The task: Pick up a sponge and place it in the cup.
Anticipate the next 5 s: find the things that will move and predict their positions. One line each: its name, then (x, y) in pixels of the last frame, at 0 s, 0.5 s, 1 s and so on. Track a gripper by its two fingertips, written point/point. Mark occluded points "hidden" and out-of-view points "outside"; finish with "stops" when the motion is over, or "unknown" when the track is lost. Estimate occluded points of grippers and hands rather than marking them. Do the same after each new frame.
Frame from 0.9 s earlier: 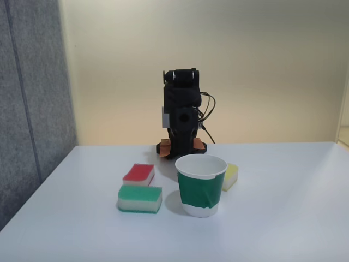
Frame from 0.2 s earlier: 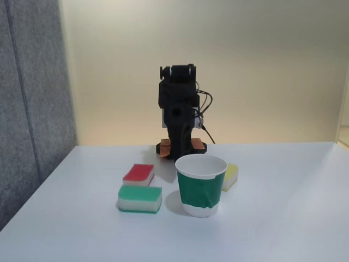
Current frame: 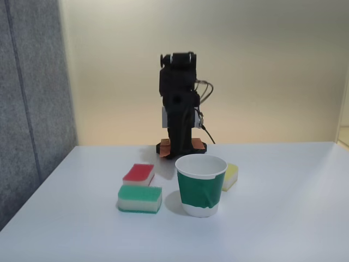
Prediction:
red and white sponge: (139, 176) (139, 176) (139, 176) (139, 176) (139, 176) (139, 176) (139, 176) (139, 176) (139, 176) (141, 176) (152, 159)
black robot gripper: (179, 148)/(181, 152) (177, 139)/(178, 141) (153, 147)/(155, 147) (148, 147)/(153, 149) (138, 154)/(149, 155) (123, 159)/(155, 161) (121, 169)/(156, 170) (121, 175)/(156, 176) (125, 176)/(156, 177) (131, 175)/(157, 177) (147, 155)/(163, 155)

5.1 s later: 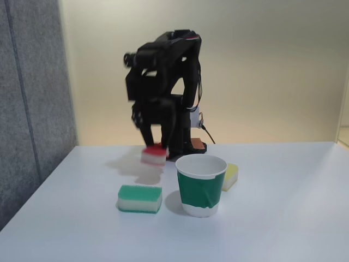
red and white sponge: (154, 155) (168, 110) (200, 118) (206, 133) (205, 152) (204, 170) (204, 178) stops
black robot gripper: (151, 150)/(164, 149) (170, 110)/(179, 118) (202, 118)/(213, 127) (209, 132)/(220, 142) (199, 119)/(212, 129) (189, 107)/(204, 115) (184, 112)/(197, 119) (182, 130)/(190, 135) (180, 147)/(184, 151) (179, 155)/(180, 157) (178, 155)/(179, 158)

